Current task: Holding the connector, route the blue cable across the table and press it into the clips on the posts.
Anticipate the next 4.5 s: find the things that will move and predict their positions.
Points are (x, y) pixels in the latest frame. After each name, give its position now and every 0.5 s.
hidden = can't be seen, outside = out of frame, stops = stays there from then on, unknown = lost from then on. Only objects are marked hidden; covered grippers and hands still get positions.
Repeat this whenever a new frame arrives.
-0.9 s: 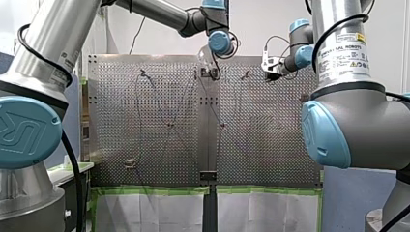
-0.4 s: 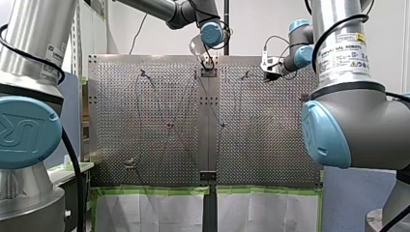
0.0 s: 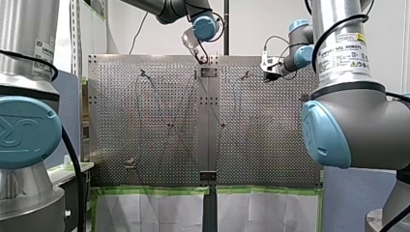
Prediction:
robot's left gripper: (213, 23) (206, 21) (205, 41) (202, 62) (197, 80) (188, 99) (185, 103) stops

